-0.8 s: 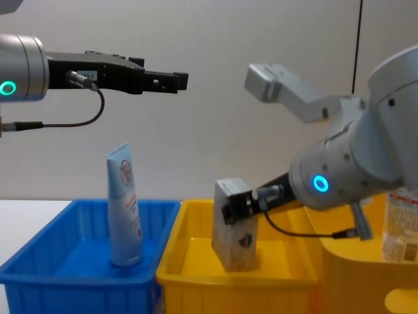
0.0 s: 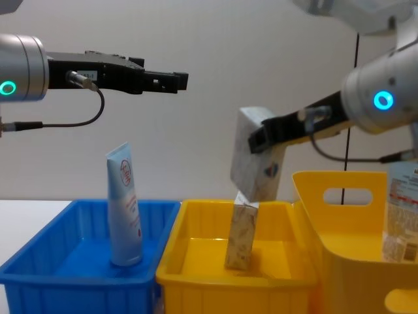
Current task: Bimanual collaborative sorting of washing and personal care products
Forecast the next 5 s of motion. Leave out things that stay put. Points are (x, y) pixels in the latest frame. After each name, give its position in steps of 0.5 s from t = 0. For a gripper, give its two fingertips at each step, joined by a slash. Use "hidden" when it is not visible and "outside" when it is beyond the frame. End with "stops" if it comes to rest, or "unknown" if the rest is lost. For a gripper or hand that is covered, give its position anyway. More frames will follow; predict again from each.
white patterned carton: (257, 154) (308, 124) (366, 115) (388, 142) (386, 167) (384, 192) (386, 222) (404, 270) (402, 273) stops
right gripper: (252, 143)/(276, 137) (303, 114)/(327, 109) (362, 103)/(385, 99) (387, 130)/(410, 124) (382, 155)/(405, 149) (378, 180)/(401, 173) (372, 201)/(401, 193) (359, 208)/(415, 192) (357, 209)/(415, 193) (353, 201)/(412, 184) (350, 190)/(409, 174)

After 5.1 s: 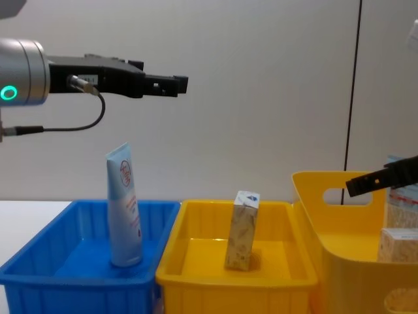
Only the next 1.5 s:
left gripper: (185, 85)/(140, 69) (182, 110)/(132, 92) (179, 135)/(124, 114) (177, 156)/(118, 132)
right gripper: (349, 188)/(408, 172) (349, 181)/(407, 167) (348, 174)/(406, 161) (347, 169)/(405, 157)

